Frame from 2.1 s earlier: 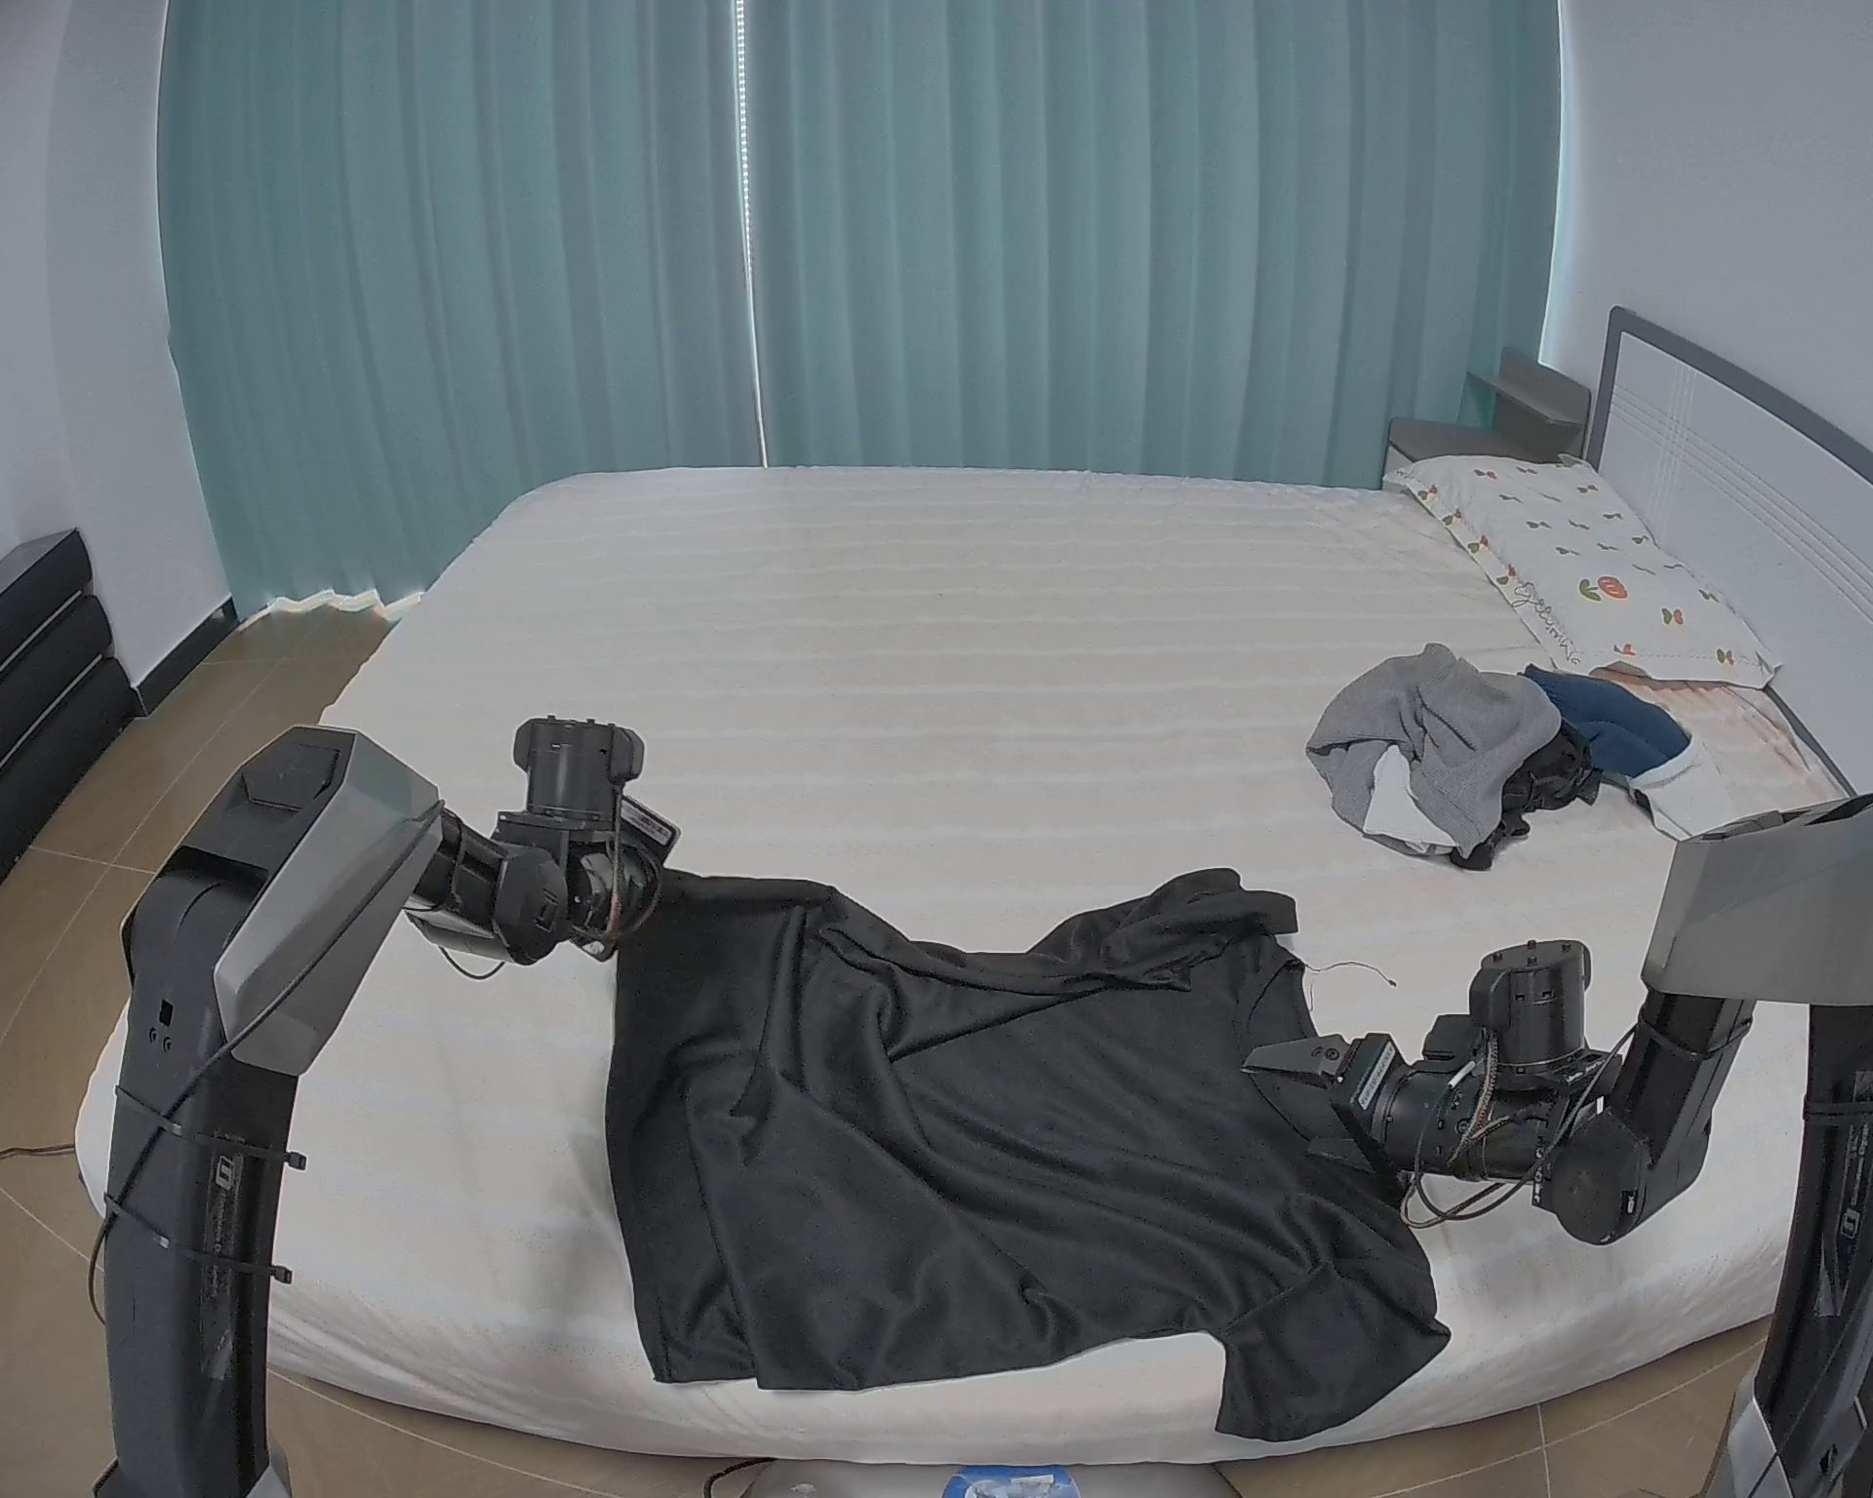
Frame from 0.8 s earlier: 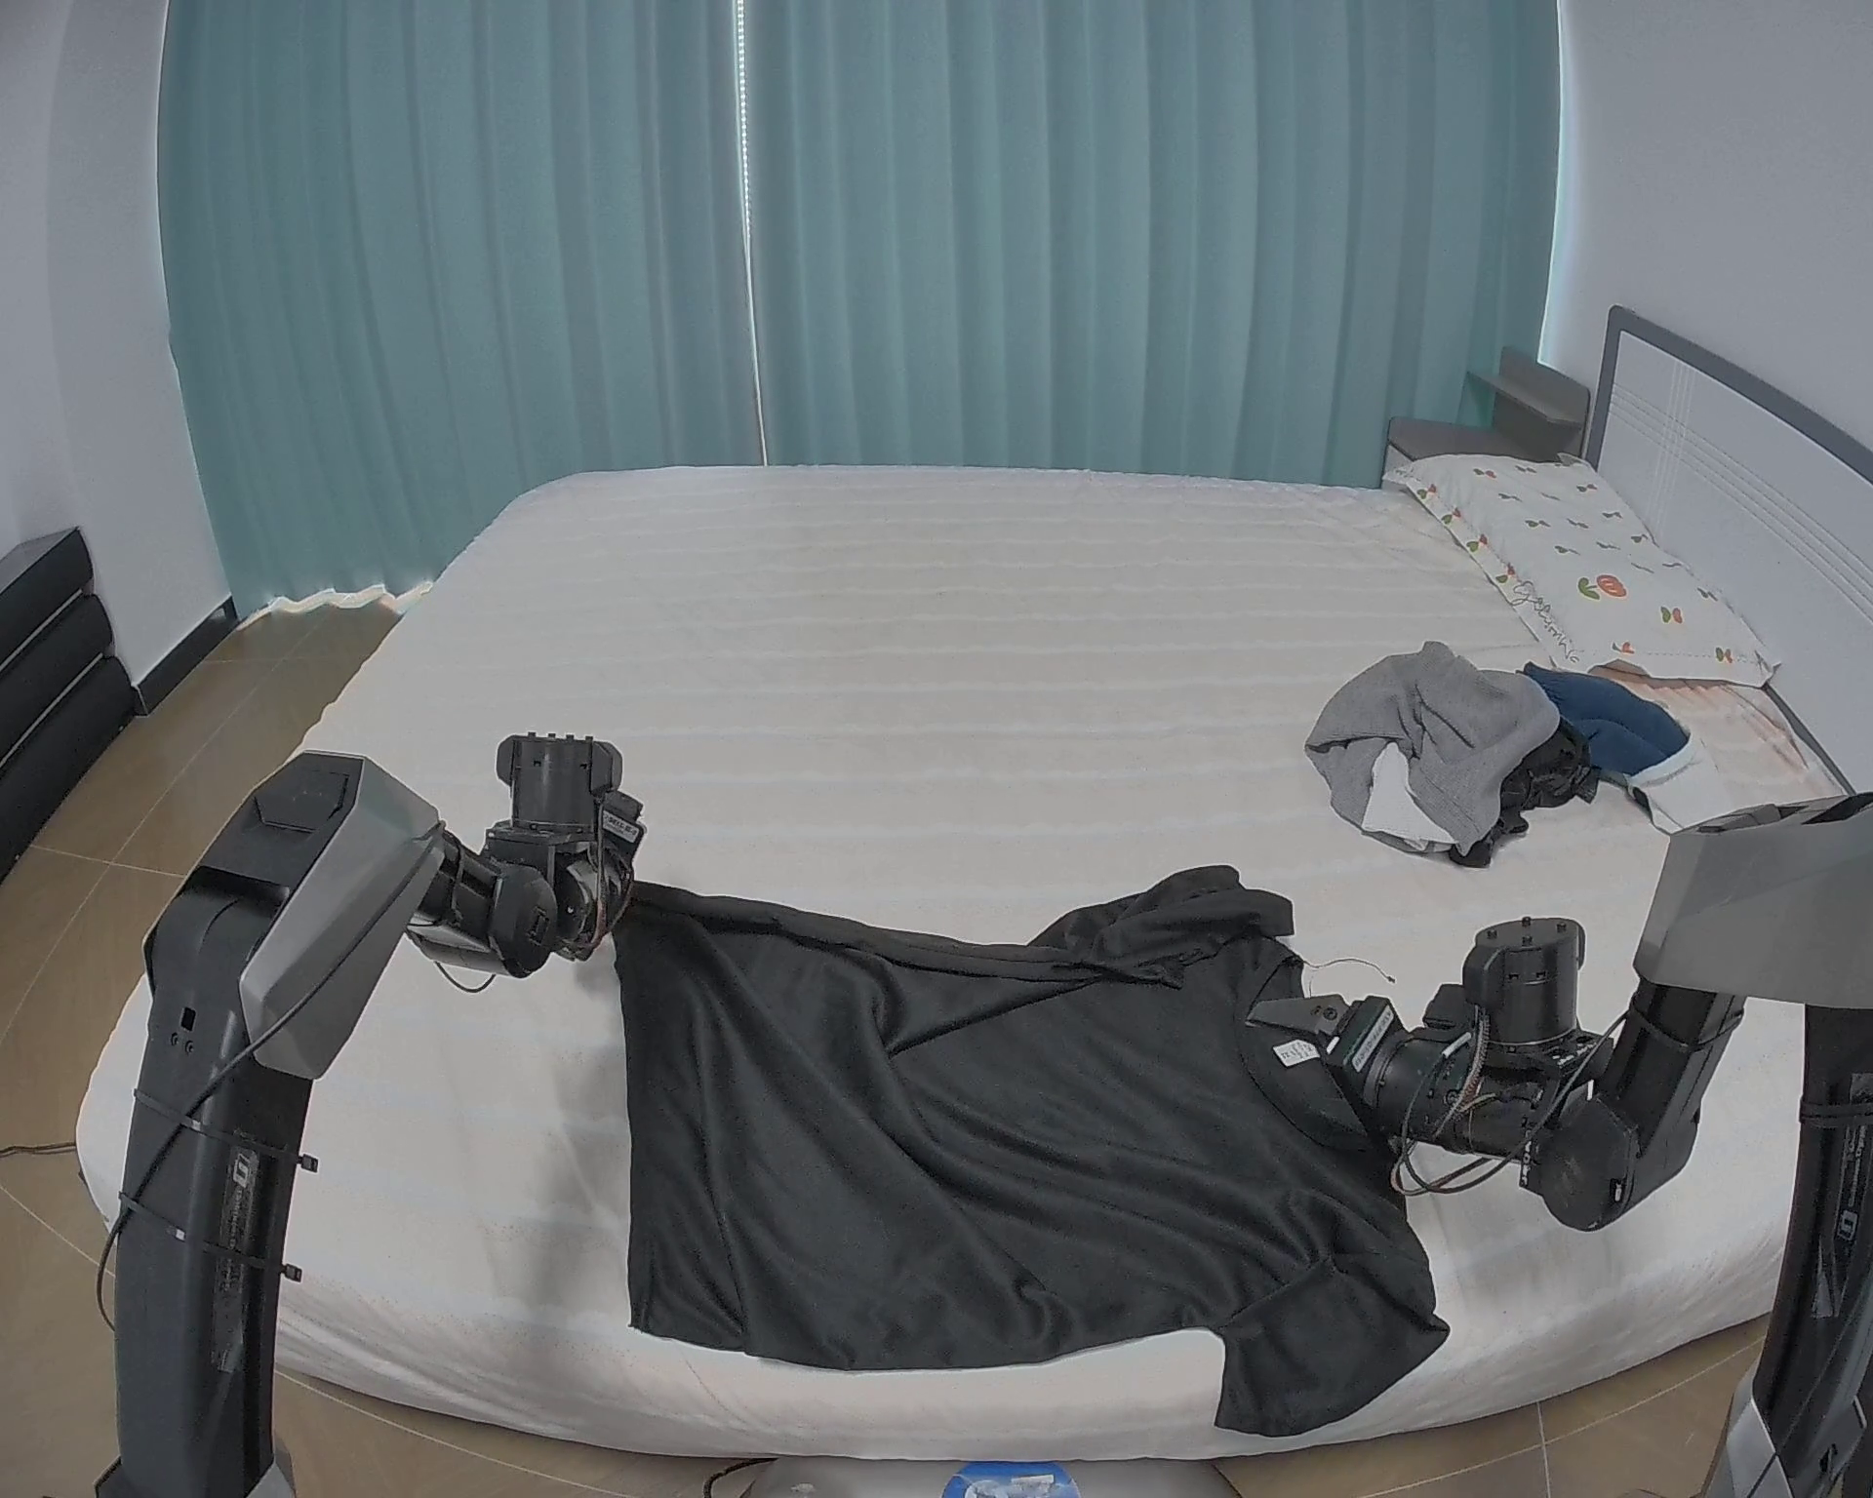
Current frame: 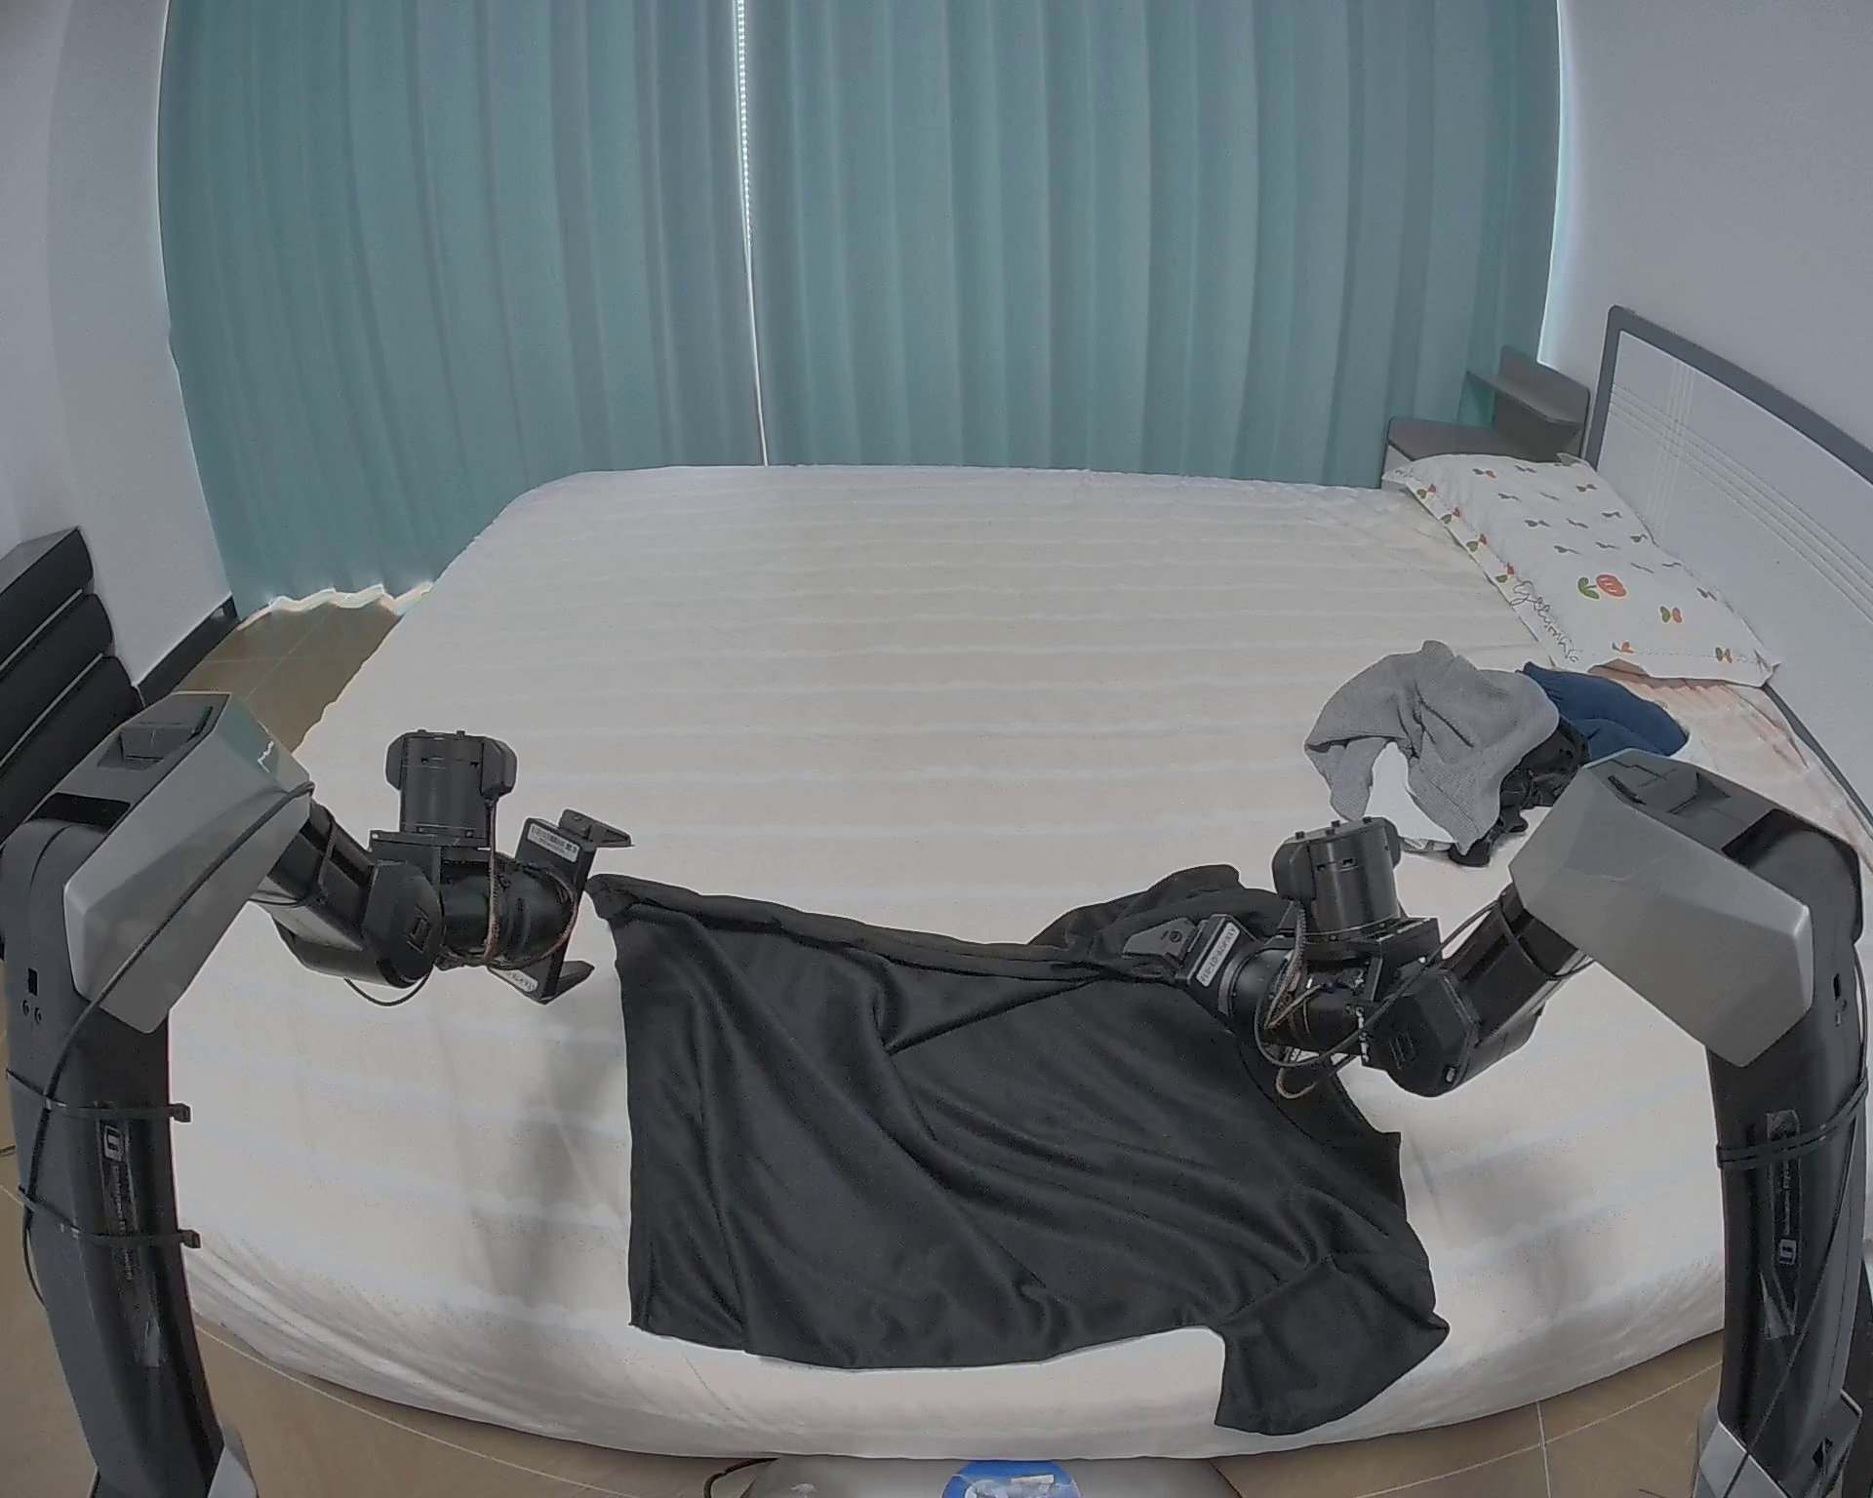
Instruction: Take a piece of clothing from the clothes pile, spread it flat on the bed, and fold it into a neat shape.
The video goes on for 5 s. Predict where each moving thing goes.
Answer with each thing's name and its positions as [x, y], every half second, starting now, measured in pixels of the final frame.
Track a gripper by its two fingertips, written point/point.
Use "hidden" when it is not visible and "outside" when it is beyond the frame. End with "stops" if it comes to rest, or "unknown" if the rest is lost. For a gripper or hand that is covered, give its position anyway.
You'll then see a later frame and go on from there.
robot's right gripper: [1139, 933]/[1224, 1009] [1107, 917]/[1188, 980] [1155, 894]/[1160, 897] [1156, 759]/[1161, 763] [1124, 771]/[1209, 830] [1139, 887]/[1229, 947] [1164, 877]/[1248, 940] [1177, 886]/[1231, 925] [1226, 768]/[1230, 772] [1251, 755]/[1281, 776] [1242, 766]/[1323, 822]

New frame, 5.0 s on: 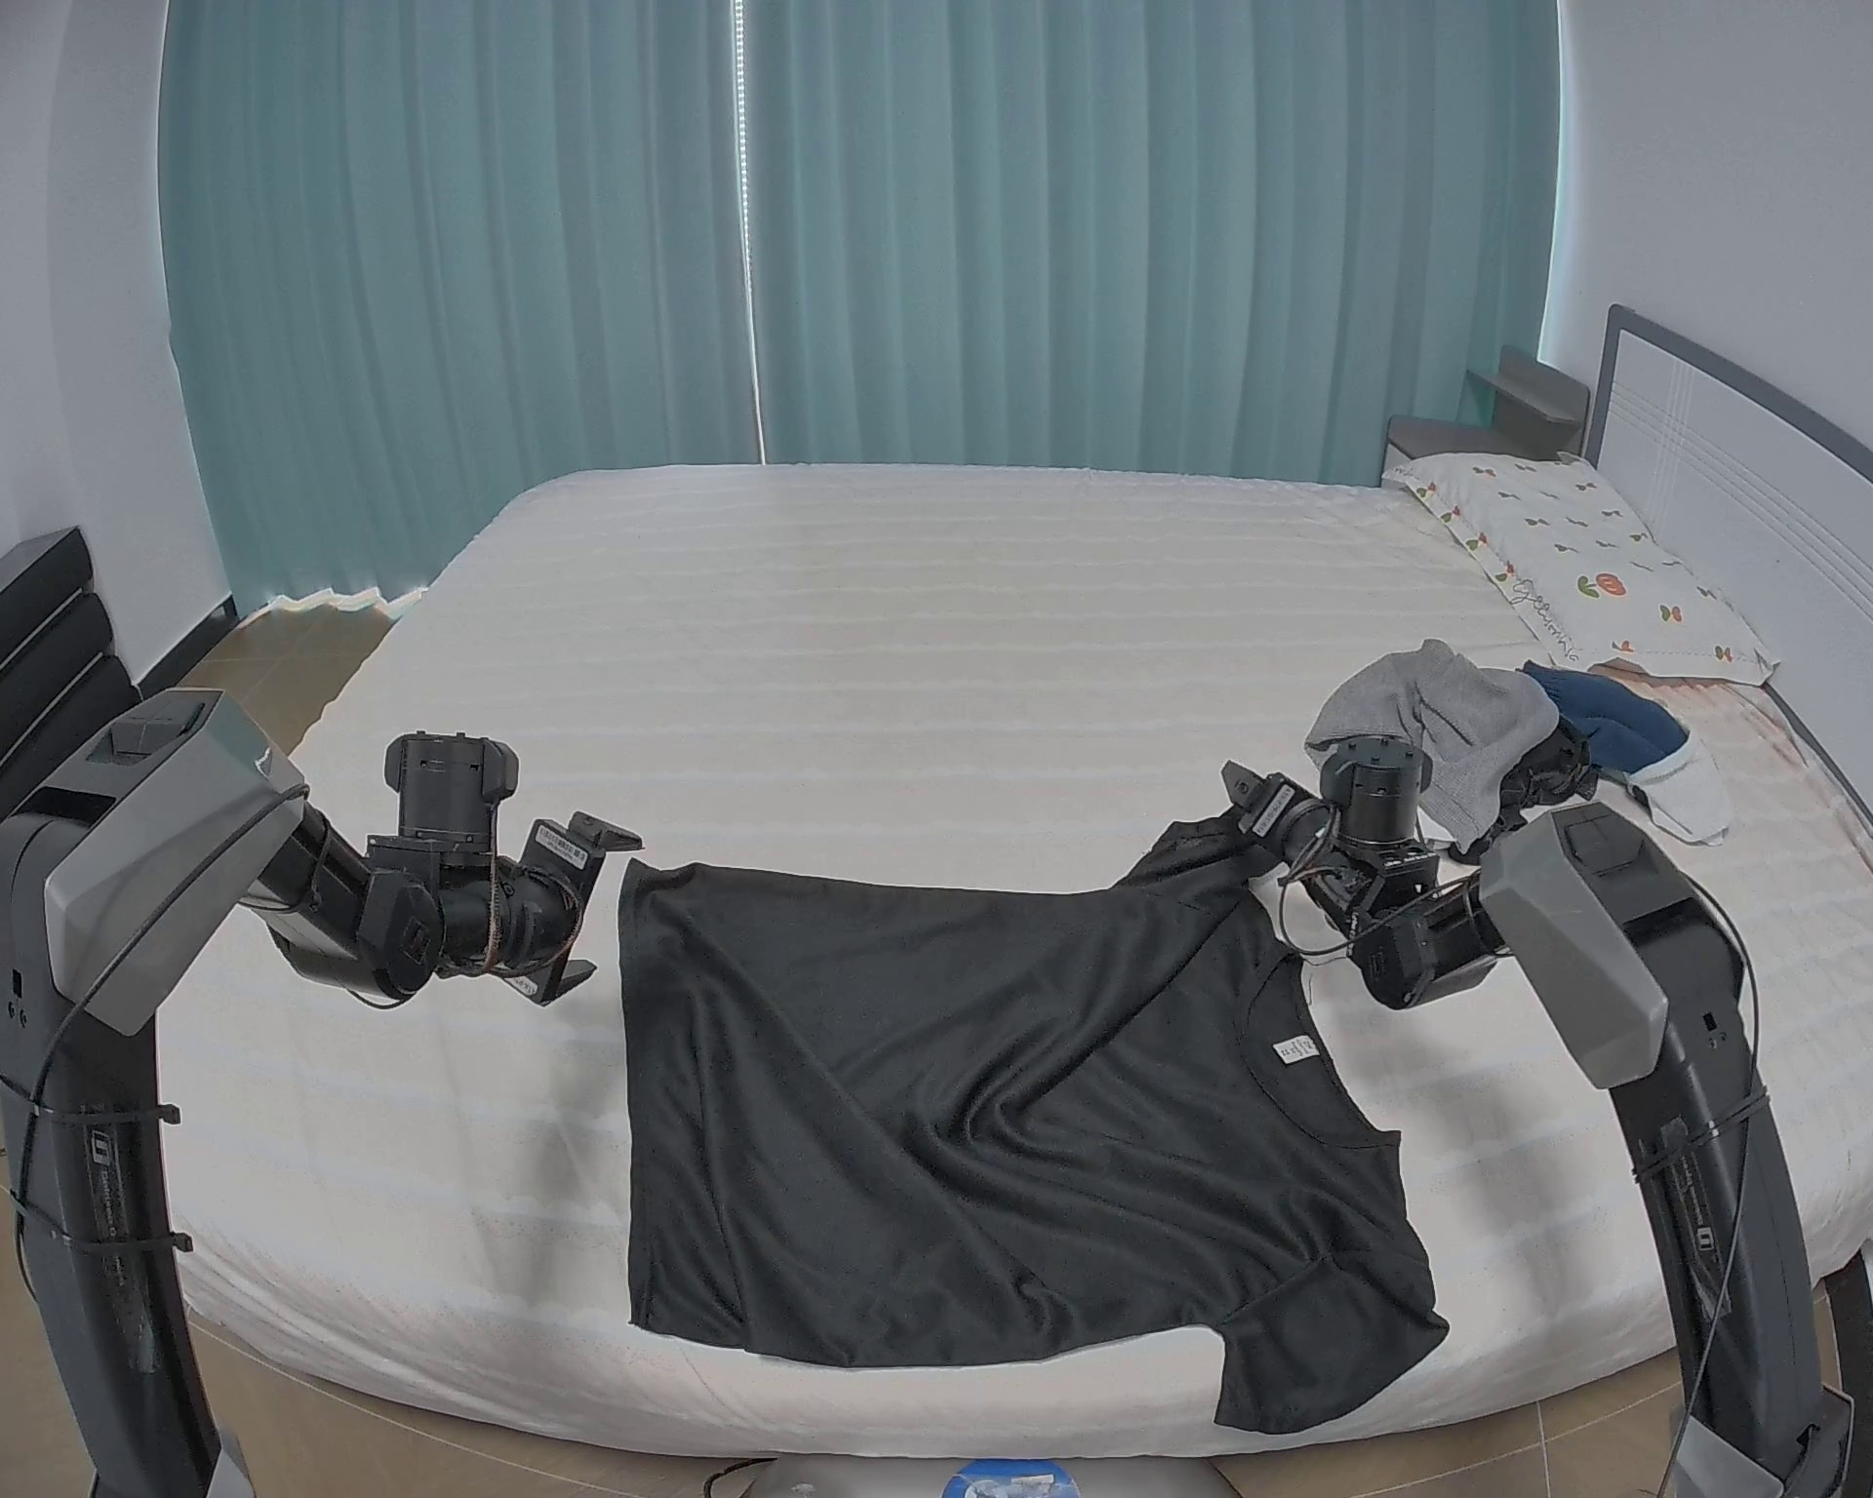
black T-shirt: [1016, 1115] [1016, 1115] [1016, 1115] [1022, 1112] [1033, 1110] [1039, 1111] [1039, 1112] [1037, 1086] [1033, 1040] stops
robot's left gripper: [592, 965]/[638, 849] [596, 968]/[645, 855] [594, 970]/[644, 857] [598, 947]/[649, 836] [604, 956]/[657, 848] [604, 965]/[658, 858] [600, 1000]/[657, 891] [589, 1107]/[652, 994] [599, 1192]/[702, 1112] [625, 1229]/[743, 1167] [673, 1204]/[680, 1200]
robot's right gripper: [1242, 766]/[1323, 822] [1262, 862]/[1338, 917] [1257, 930]/[1296, 956] [1314, 905]/[1319, 908] [1378, 884]/[1383, 888] [1398, 891]/[1403, 896] [1366, 884]/[1434, 951] [1383, 1001]/[1447, 1078] [1377, 1035]/[1431, 1119] [1375, 1056]/[1430, 1138] [1371, 1069]/[1428, 1149]

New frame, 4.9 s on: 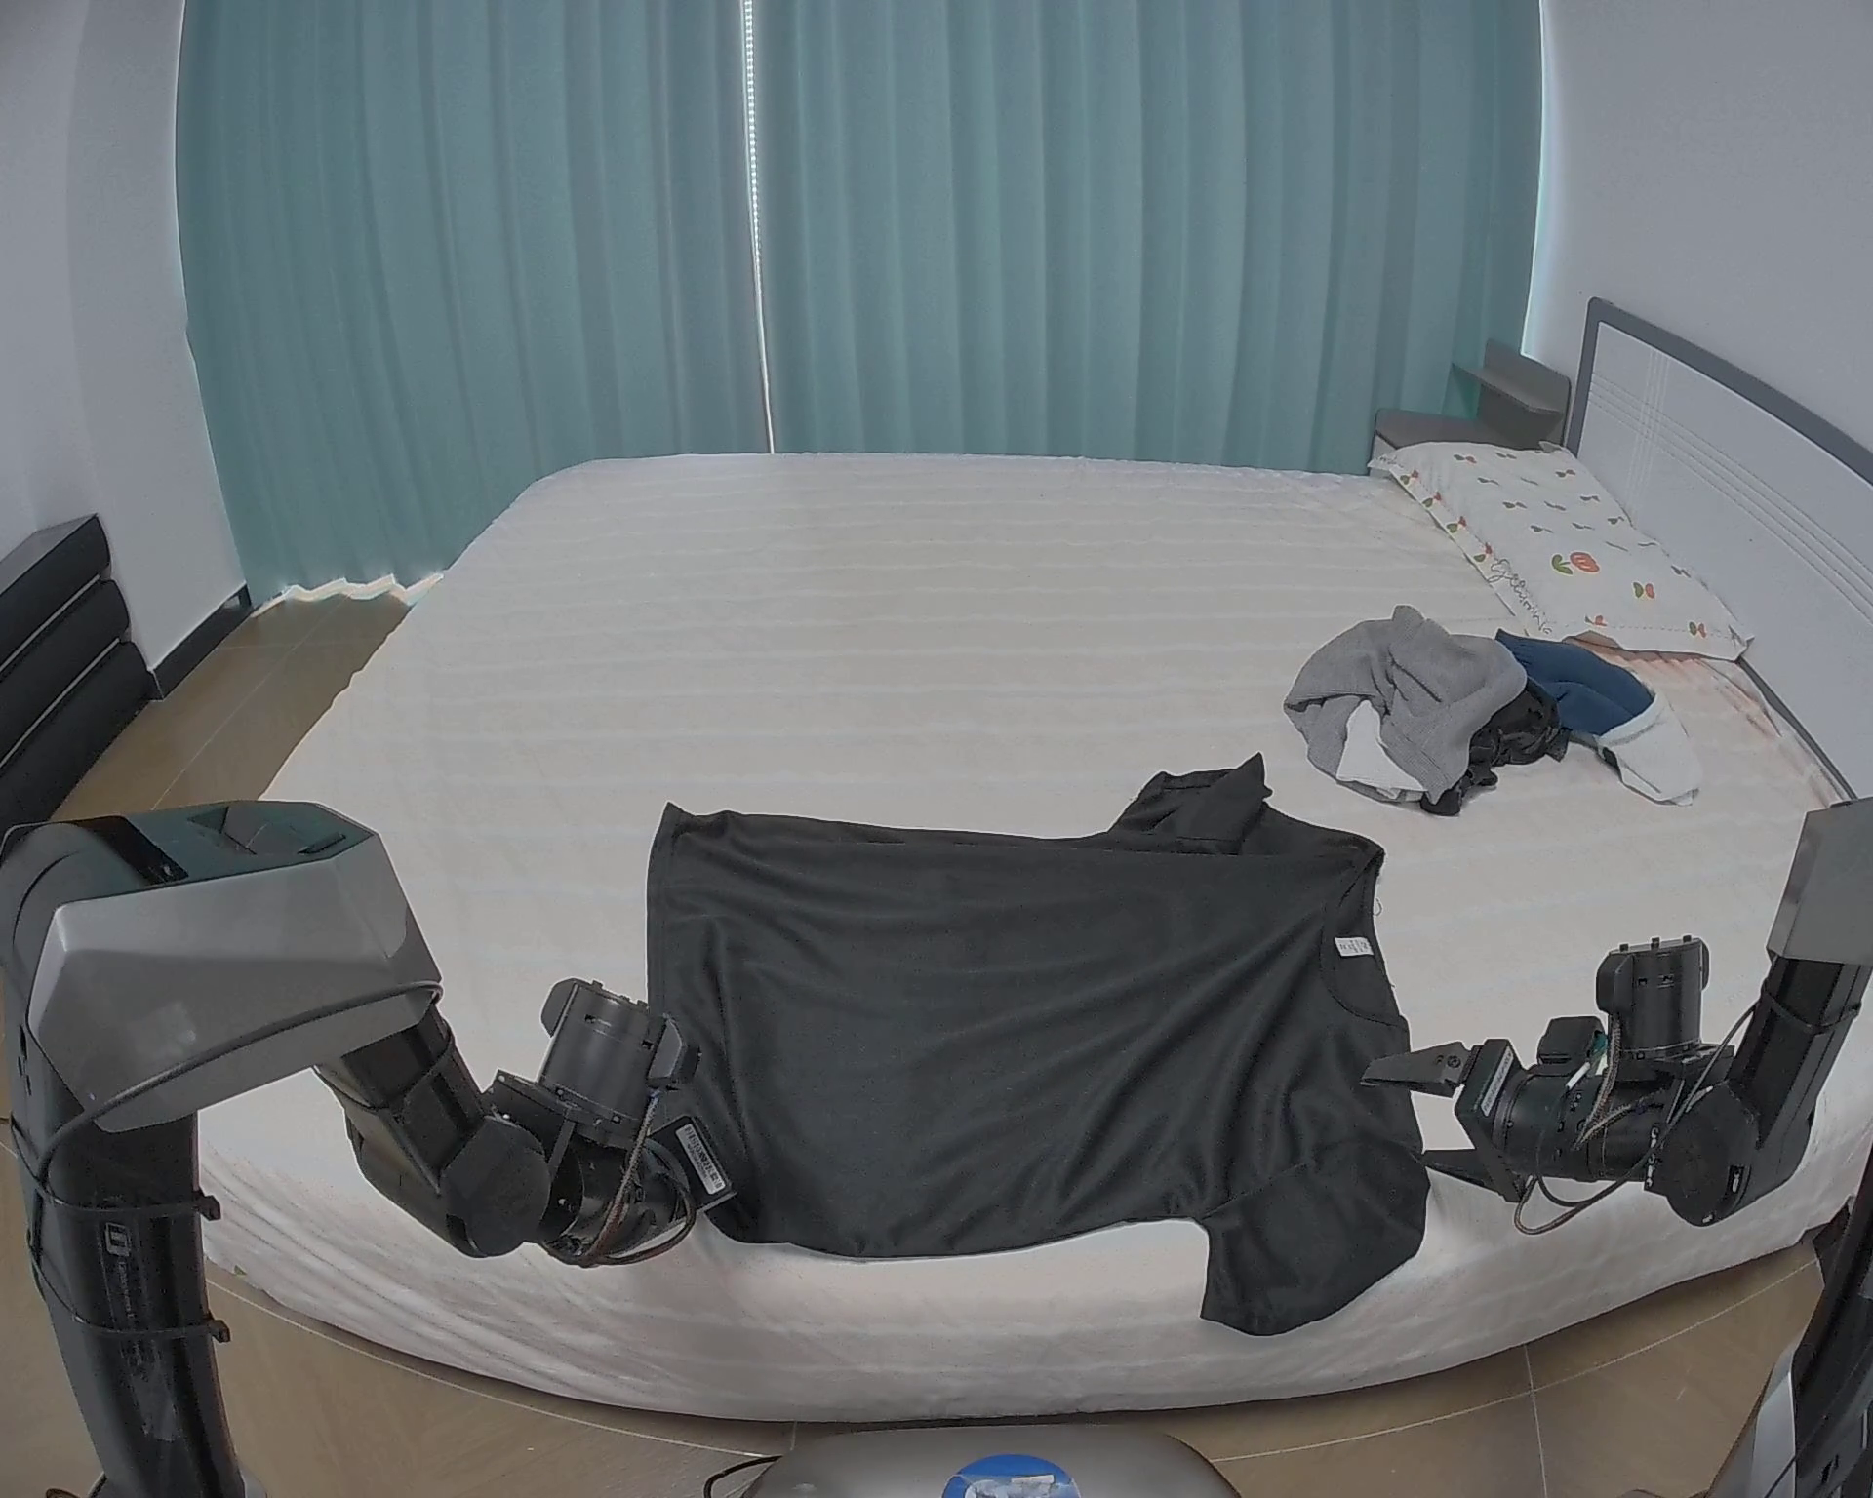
black T-shirt: [1033, 1033] [1018, 1033] [1004, 1033] [995, 1030] [995, 1023] [993, 1018] [995, 1018] [995, 1018] [995, 1018] [997, 1020] [1005, 1035]
robot's left gripper: [680, 1200]/[693, 1193] [581, 1195]/[587, 1191] [495, 1191]/[501, 1188] [495, 1166]/[501, 1162] [532, 1126]/[537, 1121] [539, 1119]/[544, 1114] [540, 1119]/[545, 1113] [540, 1122]/[545, 1117] [540, 1125]/[546, 1120] [540, 1131]/[546, 1125] [540, 1218]/[547, 1214]
robot's right gripper: [1372, 1063]/[1428, 1144] [1353, 1111]/[1418, 1180] [1350, 1137]/[1421, 1199] [1348, 1128]/[1409, 1172] [1374, 1039]/[1378, 1043] [1340, 1027]/[1344, 1030] [1308, 996]/[1370, 1051] [1353, 1007]/[1405, 1075] [1305, 1124]/[1371, 1166] [1348, 1178]/[1352, 1179] [1418, 1225]/[1423, 1226]

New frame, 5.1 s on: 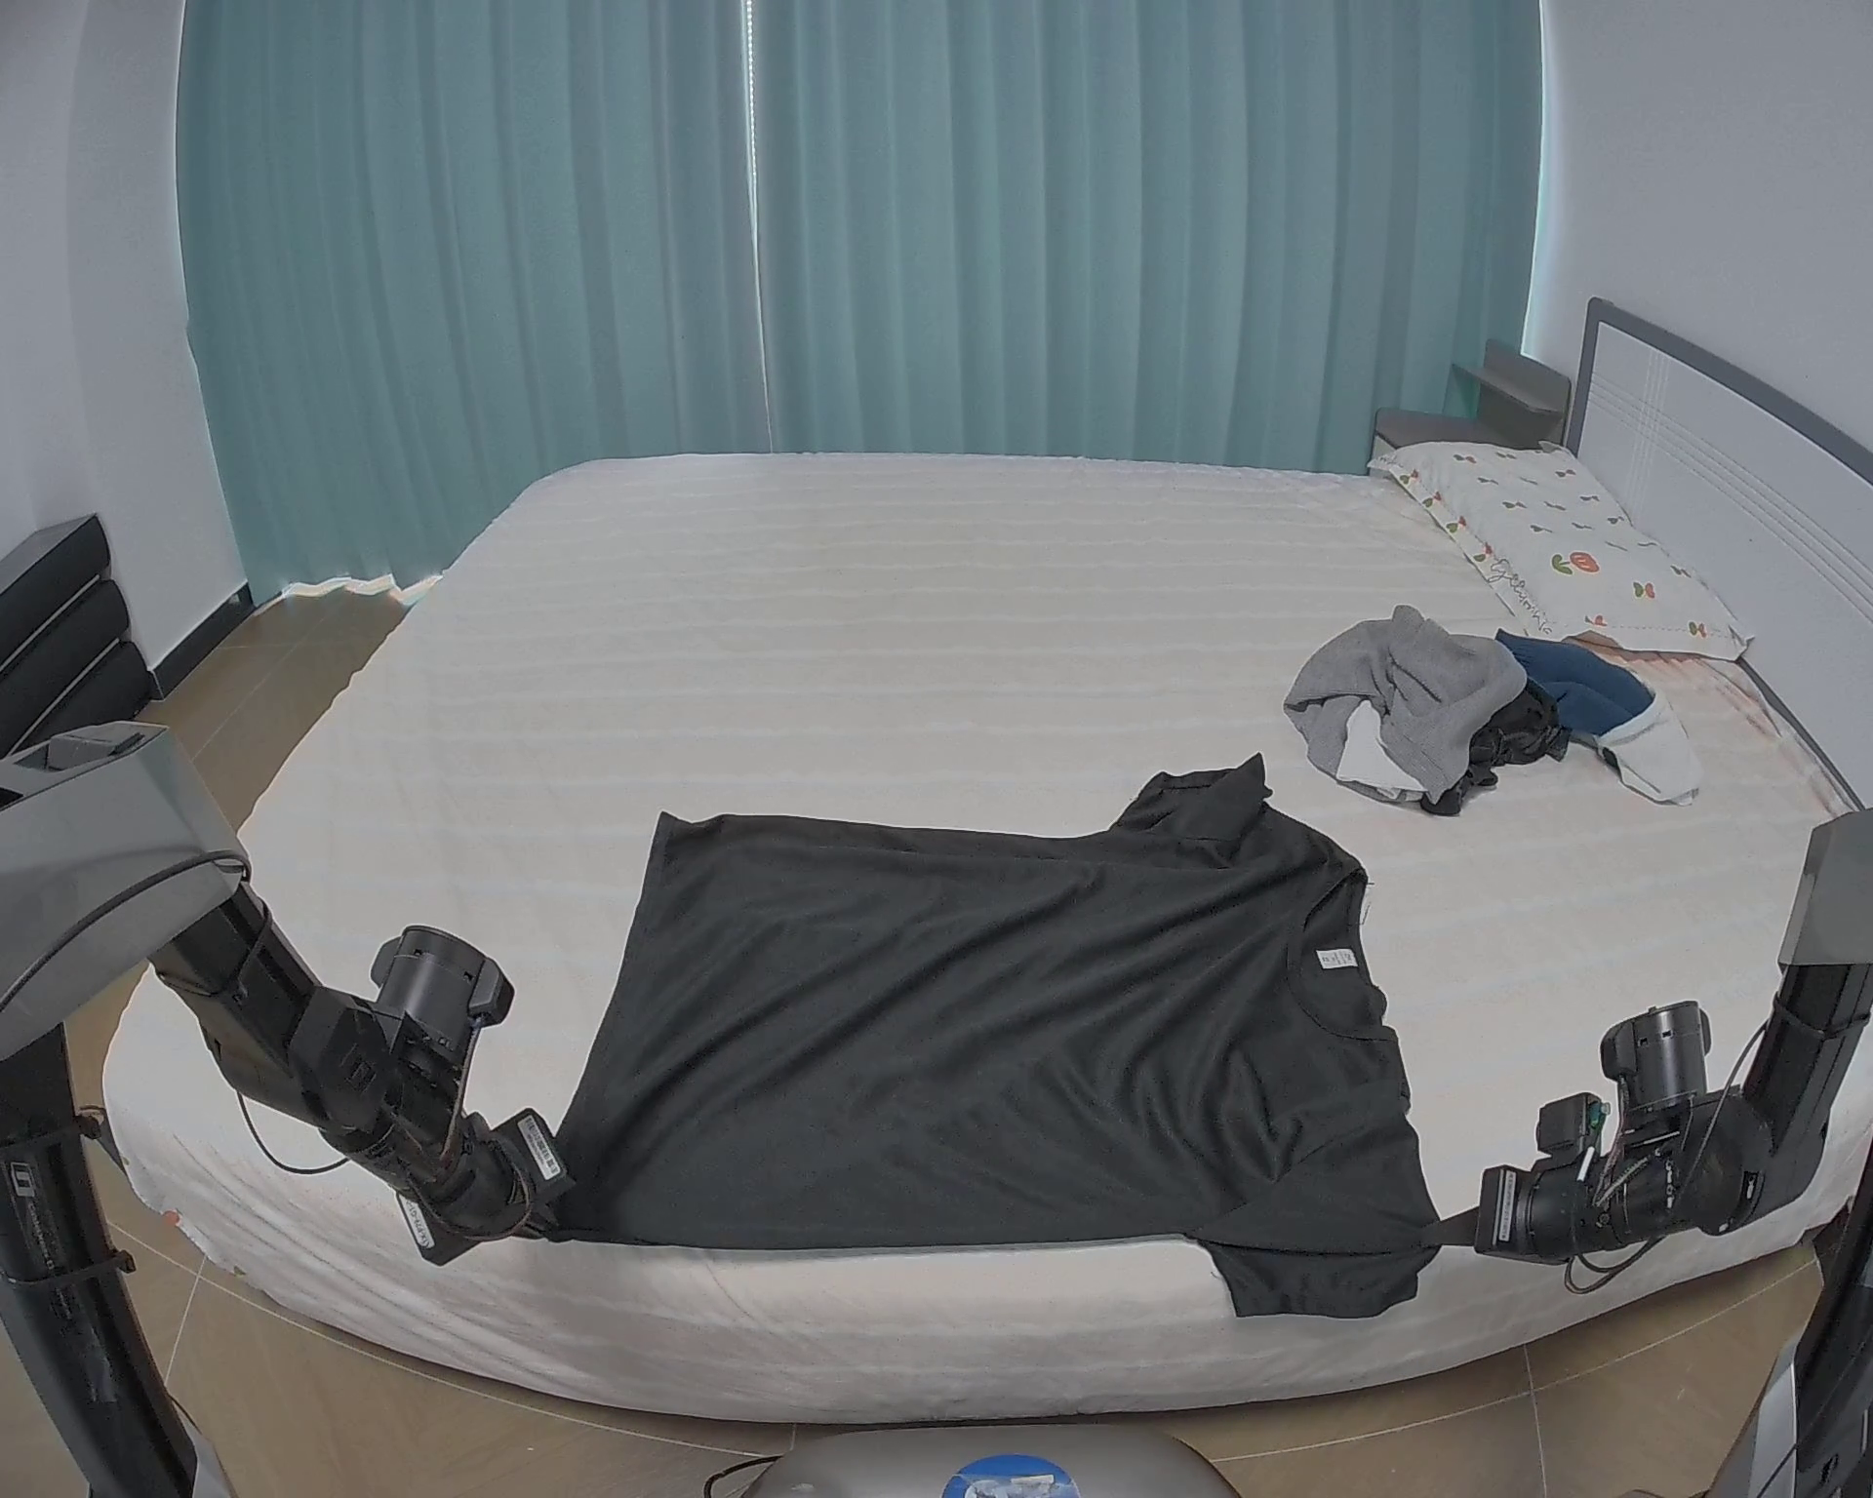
black T-shirt: [1007, 1039] [1013, 1056] [1007, 1062] [1007, 1062] [1010, 1065] [1039, 1072] [1047, 1096] [1051, 1124] [1052, 1153] [1047, 1180] [1045, 1182]
robot's left gripper: [543, 1234]/[549, 1230] [551, 1276]/[558, 1273] [509, 1287]/[617, 1243] [509, 1237]/[628, 1178] [502, 1221]/[615, 1153] [508, 1212]/[619, 1138] [525, 1188]/[628, 1101] [560, 1140]/[648, 1038] [565, 1143]/[652, 1041] [562, 1137]/[651, 1036] [580, 1016]/[665, 914]
robot's right gripper: [1430, 1223]/[1435, 1224] [1459, 1254]/[1464, 1254] [1405, 1224]/[1491, 1232] [1362, 1125]/[1440, 1181] [1347, 1083]/[1410, 1159] [1350, 1071]/[1412, 1147] [1348, 1047]/[1402, 1132] [1342, 1031]/[1386, 1113] [1336, 1057]/[1381, 1138] stops

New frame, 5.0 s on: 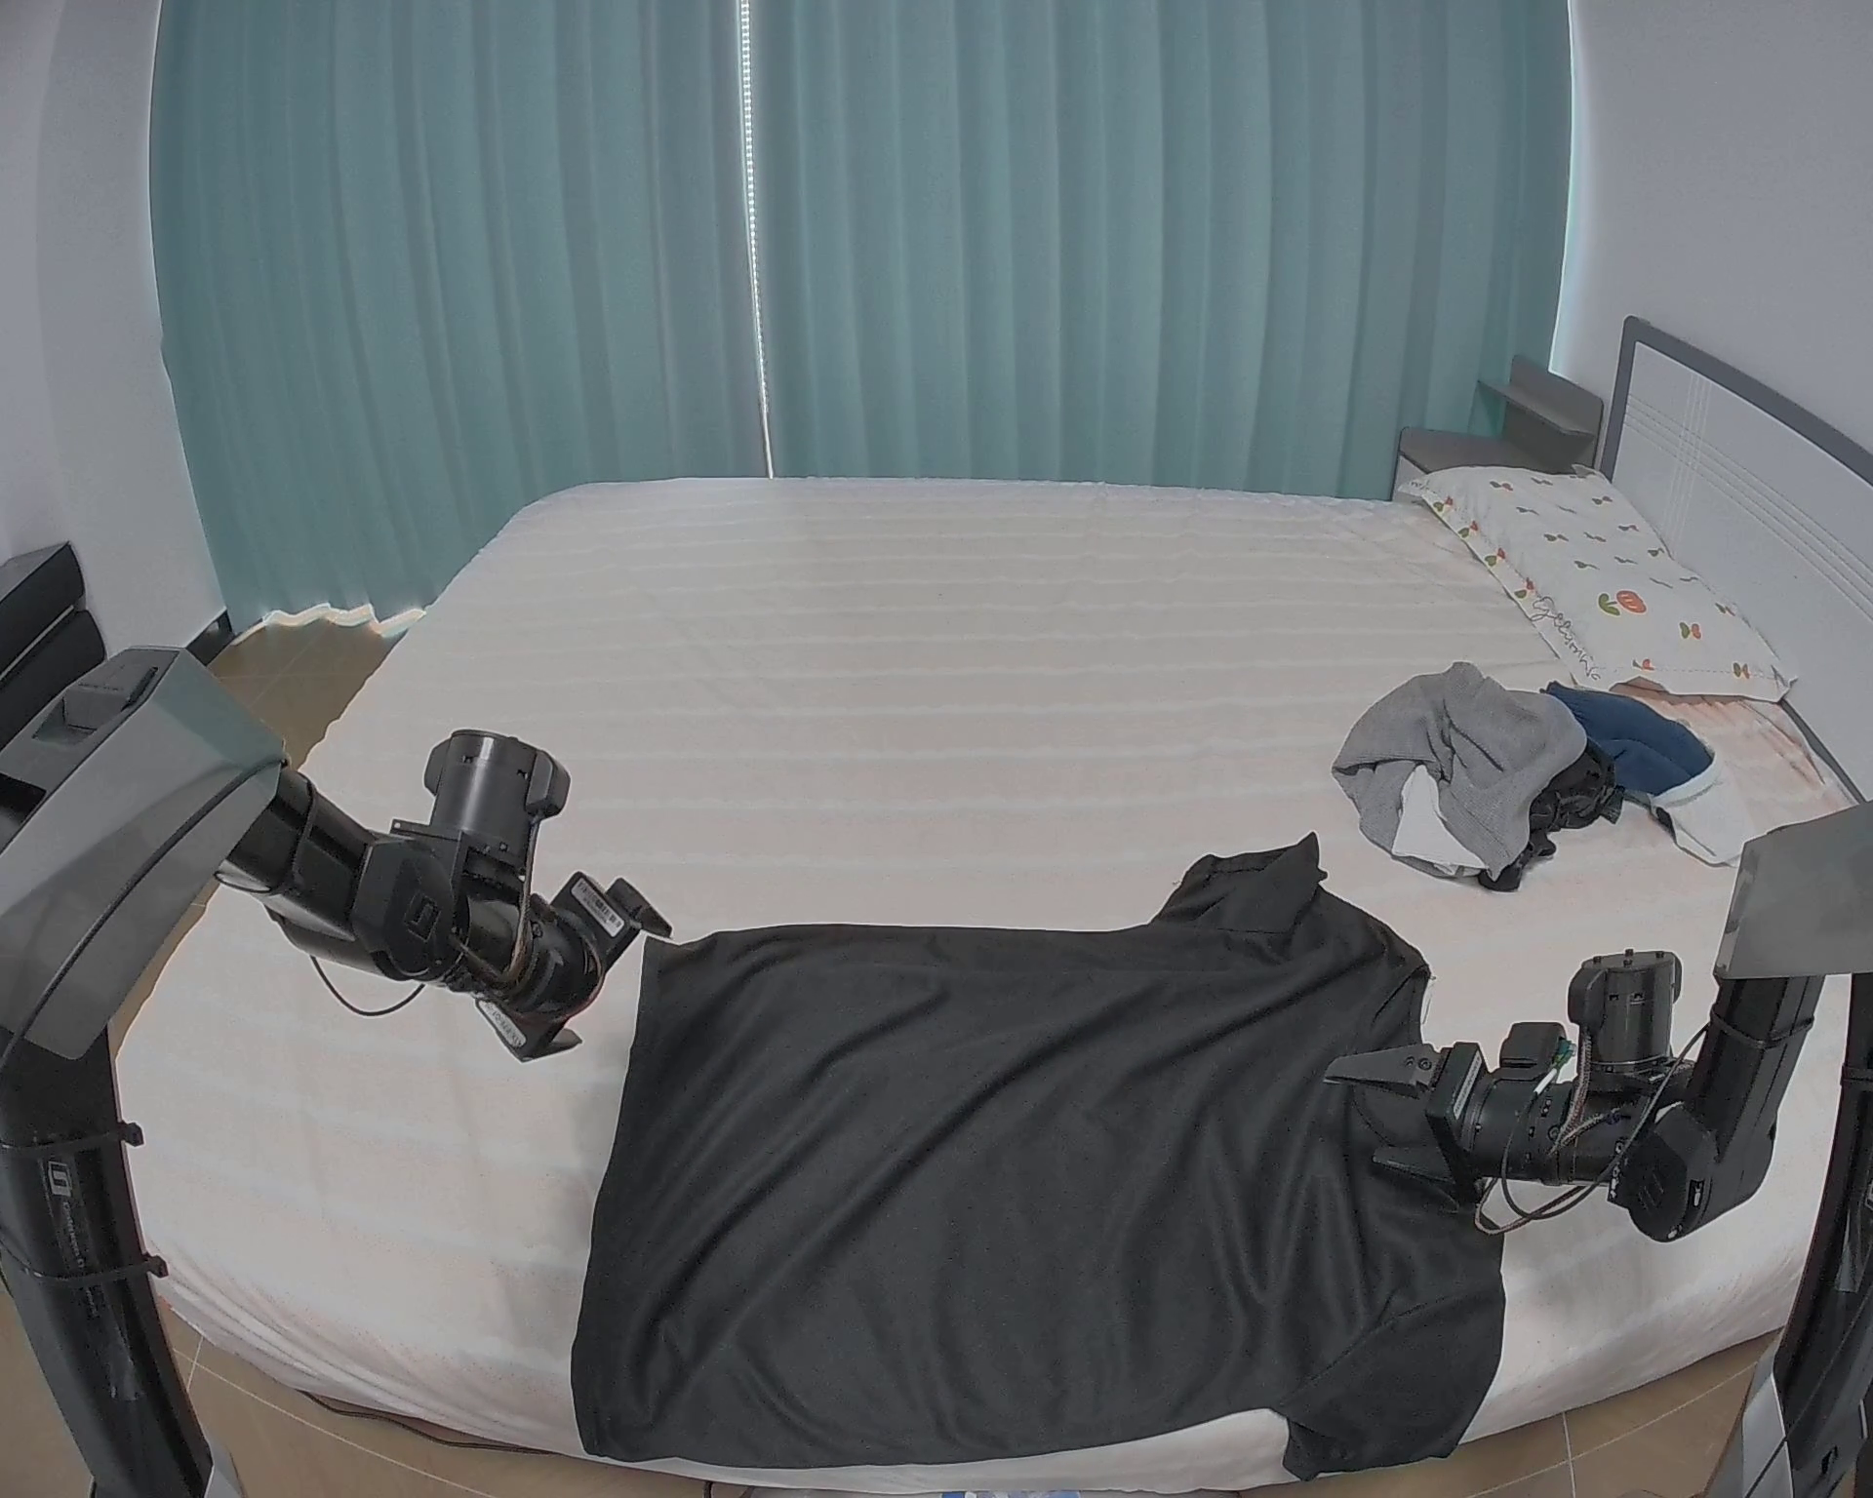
black T-shirt: [1045, 1182] [1045, 1182] [1045, 1182] [1044, 1179] [1040, 1170] [1035, 1165] [1030, 1161] [1027, 1160] [1027, 1162] [1025, 1136] [1046, 1076]
robot's left gripper: [577, 1027]/[662, 925] [613, 933]/[693, 844] [626, 961]/[702, 876] [664, 942]/[675, 930] [628, 903]/[632, 898] [611, 888]/[615, 883] [593, 886]/[596, 882] [586, 894]/[597, 879] [562, 968]/[627, 881] [580, 1031]/[647, 934] [570, 1132]/[647, 1035]

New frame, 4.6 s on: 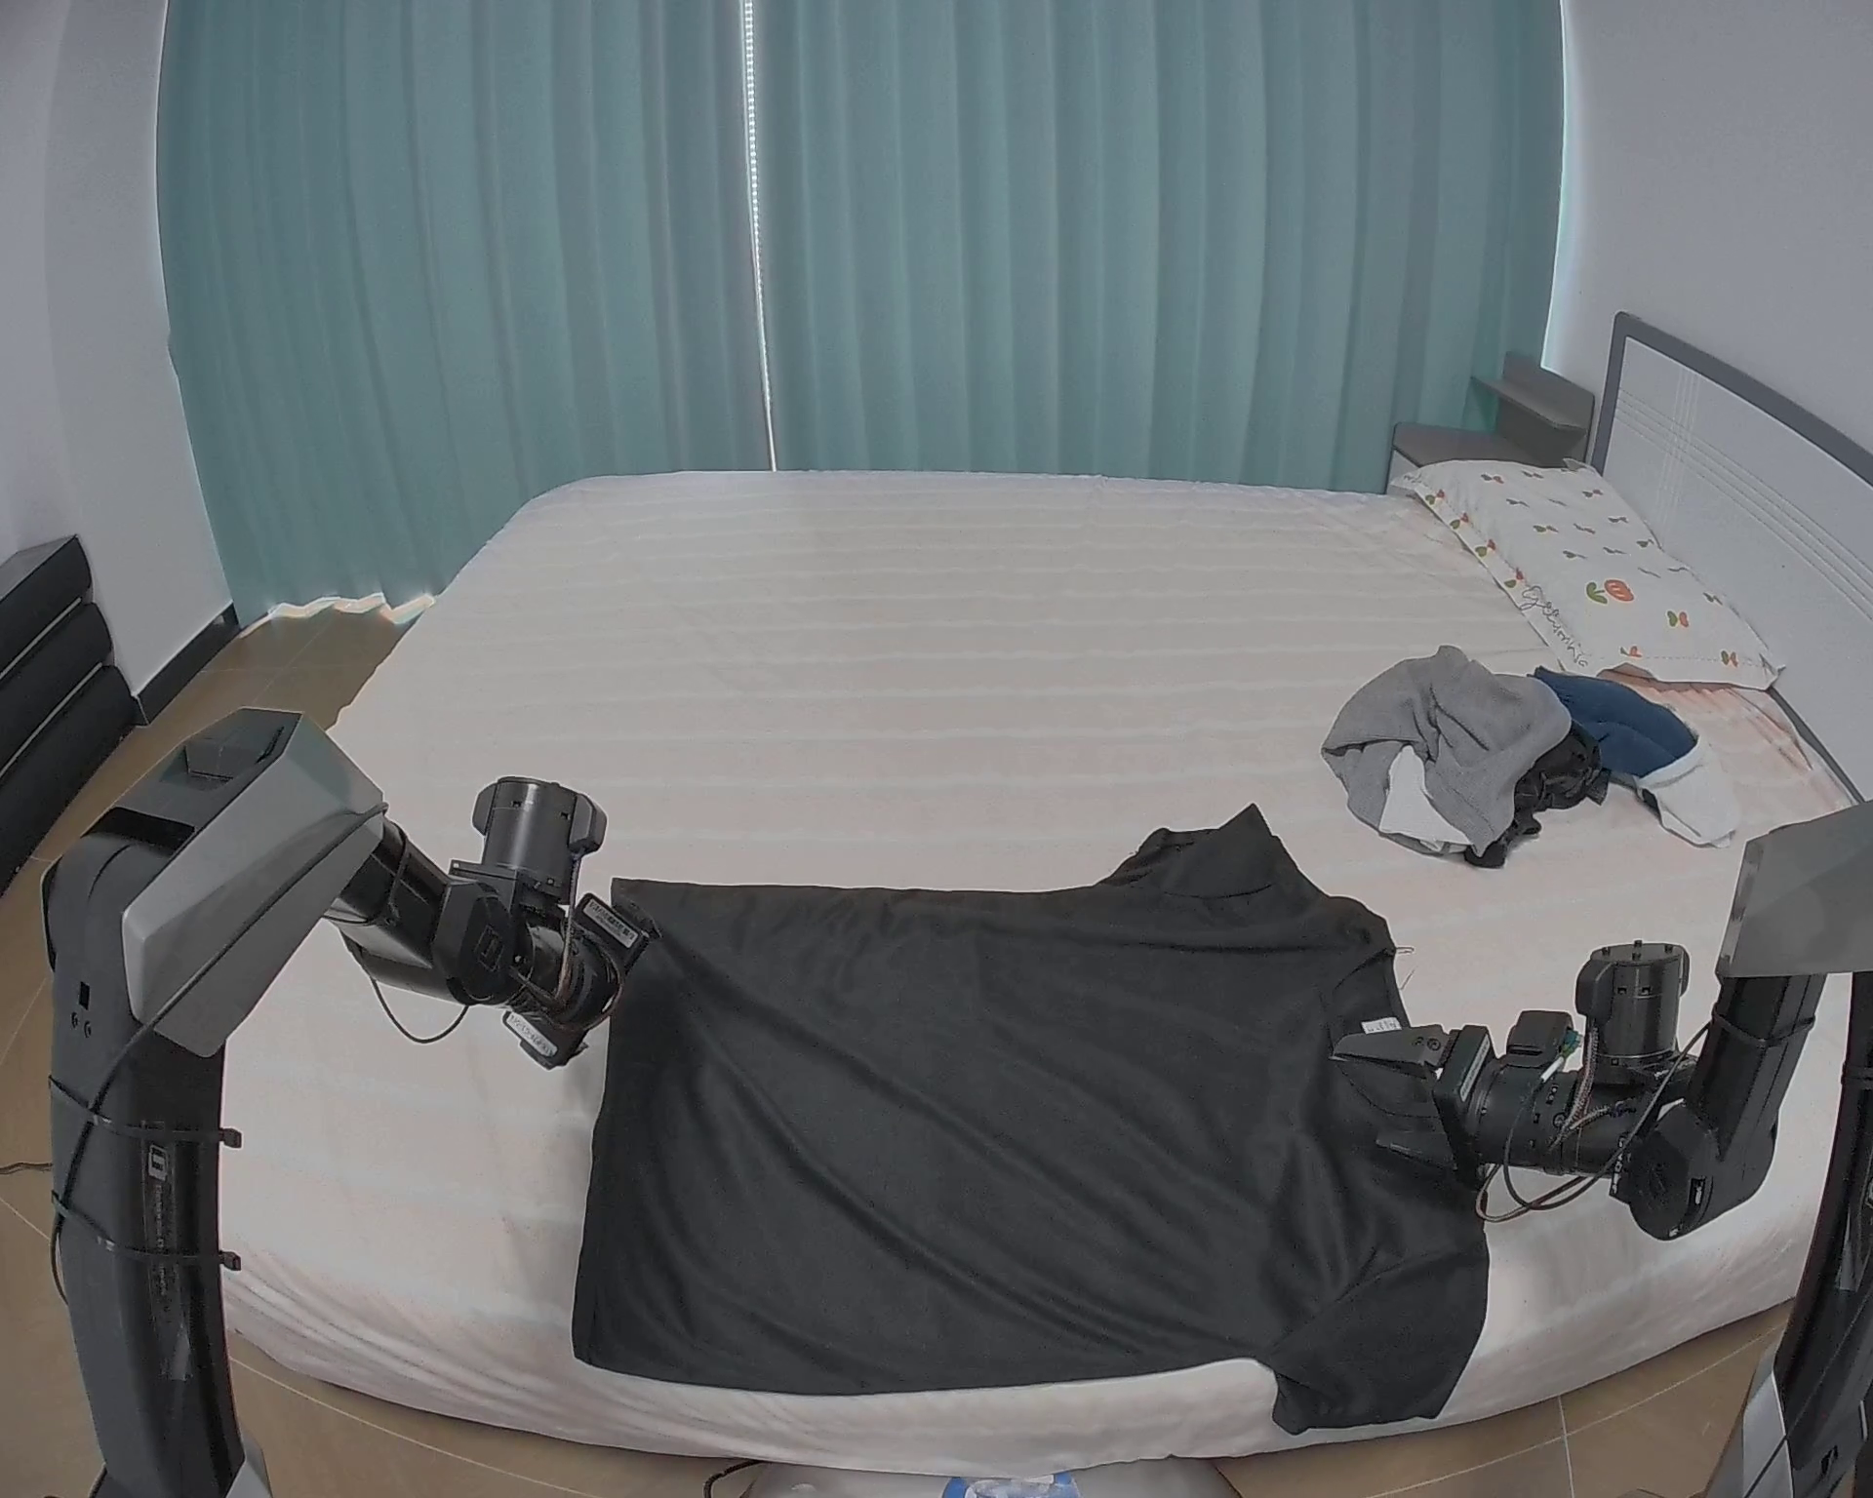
black T-shirt: [1024, 1126] [1054, 1058] [1059, 1042] [1034, 1042] [1013, 1043] [1007, 1047] [1001, 1051] [998, 1053] [993, 1054] stops
robot's left gripper: [584, 1049]/[653, 950] [563, 1160]/[649, 1072] [582, 1228]/[689, 1162] [611, 1211]/[714, 1132] [586, 1213]/[695, 1142] [542, 1278]/[667, 1252] [551, 1267]/[673, 1239] [585, 1258]/[599, 1255] [555, 1271]/[562, 1270] [528, 1276]/[535, 1275] [527, 1280]/[534, 1280]
robot's right gripper: [1343, 1038]/[1383, 1124] [1341, 1043]/[1381, 1129] [1340, 1045]/[1380, 1131] [1337, 1046]/[1379, 1131] [1363, 1015]/[1400, 1103] [1361, 1021]/[1398, 1109] [1358, 1025]/[1395, 1113] [1357, 1027]/[1395, 1115] [1363, 1027]/[1404, 1113] [1370, 1074]/[1433, 1129] [1357, 1159]/[1431, 1196]

